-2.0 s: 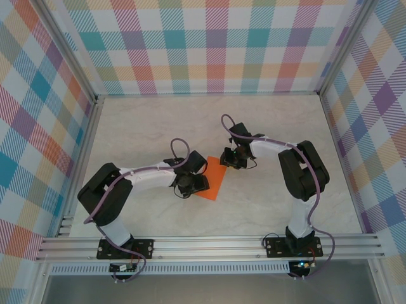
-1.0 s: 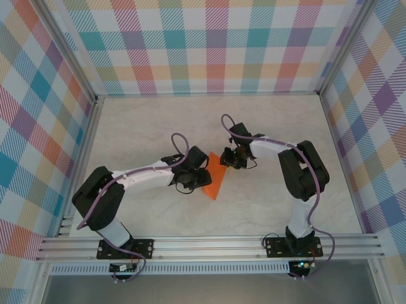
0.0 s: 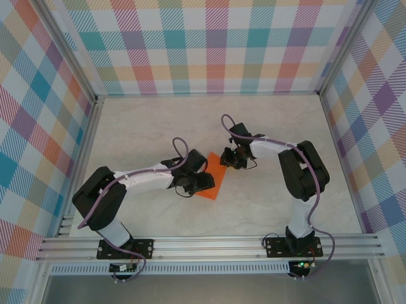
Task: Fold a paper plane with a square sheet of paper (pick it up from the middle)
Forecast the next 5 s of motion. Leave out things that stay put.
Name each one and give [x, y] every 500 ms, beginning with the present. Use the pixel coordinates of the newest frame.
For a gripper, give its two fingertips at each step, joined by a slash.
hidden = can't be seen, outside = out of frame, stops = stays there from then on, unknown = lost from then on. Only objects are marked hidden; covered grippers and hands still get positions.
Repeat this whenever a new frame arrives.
orange folded paper: [211, 176] [211, 176] [211, 176] [211, 176] [211, 176] [208, 174] [202, 170] [191, 165] [180, 166] [189, 172] [199, 173]
robot's left gripper: [202, 190]/[212, 187] [208, 192]/[218, 188] [206, 185]/[215, 180] [209, 181]/[217, 177] [212, 173]/[218, 171] [206, 183]/[207, 182] [197, 178]/[197, 178] [193, 176]/[193, 176] [172, 163]/[172, 162] [193, 178]/[194, 178] [197, 179]/[198, 179]
robot's right gripper: [222, 165]/[227, 167] [222, 165]/[227, 167] [222, 165]/[227, 167] [222, 165]/[227, 167] [222, 165]/[227, 167] [221, 165]/[226, 166] [213, 165]/[217, 165] [212, 166]/[216, 167] [213, 156]/[217, 157] [214, 161]/[218, 162] [208, 175]/[211, 176]

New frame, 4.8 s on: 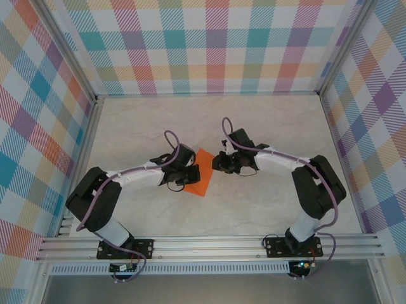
robot's left gripper: [198, 178]/[198, 178] [195, 180]/[200, 179] [195, 181]/[201, 180] [200, 180]/[206, 178] [200, 180]/[208, 177] [201, 179]/[206, 178] stops
robot's right gripper: [212, 168]/[215, 169] [205, 174]/[207, 175] [205, 175]/[207, 175] [205, 175]/[207, 175] [206, 169]/[210, 171] [209, 171]/[214, 173] [208, 174]/[213, 176] [208, 178]/[211, 179] [210, 177]/[210, 177] stops

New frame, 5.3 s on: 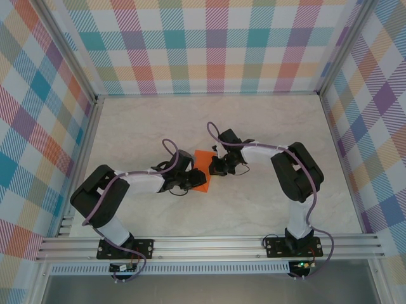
robot's right gripper: [210, 175]/[210, 175] [210, 175]/[210, 175] [210, 175]/[210, 175] [210, 175]/[210, 175] [210, 174]/[210, 174] [210, 174]/[210, 174] [209, 174]/[210, 174] [209, 173]/[210, 174] [209, 165]/[212, 166] [207, 171]/[208, 171] [204, 170]/[205, 171]

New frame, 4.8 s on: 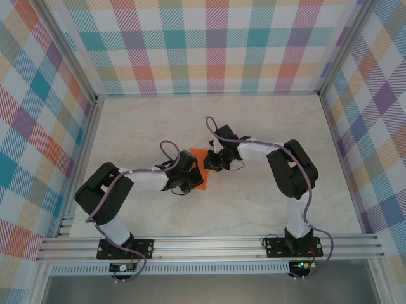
robot's left gripper: [201, 182]/[201, 182] [201, 182]/[201, 182] [199, 178]/[200, 178] [197, 177]/[197, 177] [198, 172]/[200, 171] [195, 169]/[197, 168] stops
robot's right gripper: [204, 169]/[205, 169] [203, 170]/[204, 170] [204, 170]/[204, 170] [204, 170]/[204, 170] [204, 170]/[204, 170] [204, 170]/[204, 170] [204, 170]/[204, 170] [204, 178]/[205, 178] [198, 184]/[198, 184] [201, 185]/[201, 185] [202, 185]/[202, 185]

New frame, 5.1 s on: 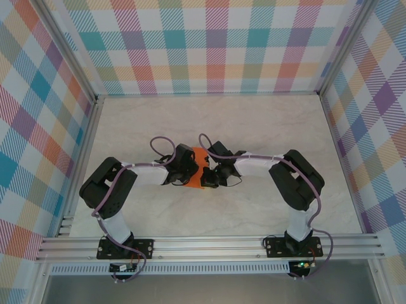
robot's left gripper: [194, 169]/[195, 169] [194, 170]/[195, 170] [195, 170]/[195, 170] [194, 170]/[196, 168] [184, 164]/[187, 162] [194, 167]/[196, 166] [200, 176]/[200, 176] [199, 177]/[200, 177] [195, 173]/[195, 173] [191, 169]/[192, 169] [178, 160]/[178, 160]

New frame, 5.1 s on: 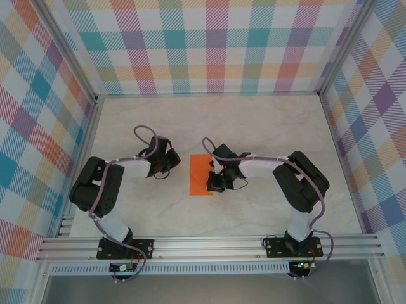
orange folded paper: [201, 174] [201, 174] [201, 174] [202, 174] [202, 174] [202, 174] [202, 174] [201, 174] [200, 173] [187, 169] [160, 161]
robot's left gripper: [177, 160]/[178, 160] [173, 168]/[180, 164] [187, 179]/[193, 173] [193, 182]/[198, 177] [193, 176]/[198, 173] [195, 177]/[201, 172] [193, 178]/[201, 173] [196, 177]/[202, 173] [200, 172]/[201, 171] [185, 158]/[185, 158] [163, 153]/[163, 153]
robot's right gripper: [208, 191]/[208, 191] [203, 172]/[207, 172] [207, 175]/[211, 175] [209, 175]/[211, 175] [209, 175]/[211, 176] [209, 175]/[211, 176] [209, 175]/[211, 176] [209, 175]/[211, 176] [209, 175]/[211, 175] [221, 155]/[239, 159] [232, 157]/[253, 162]

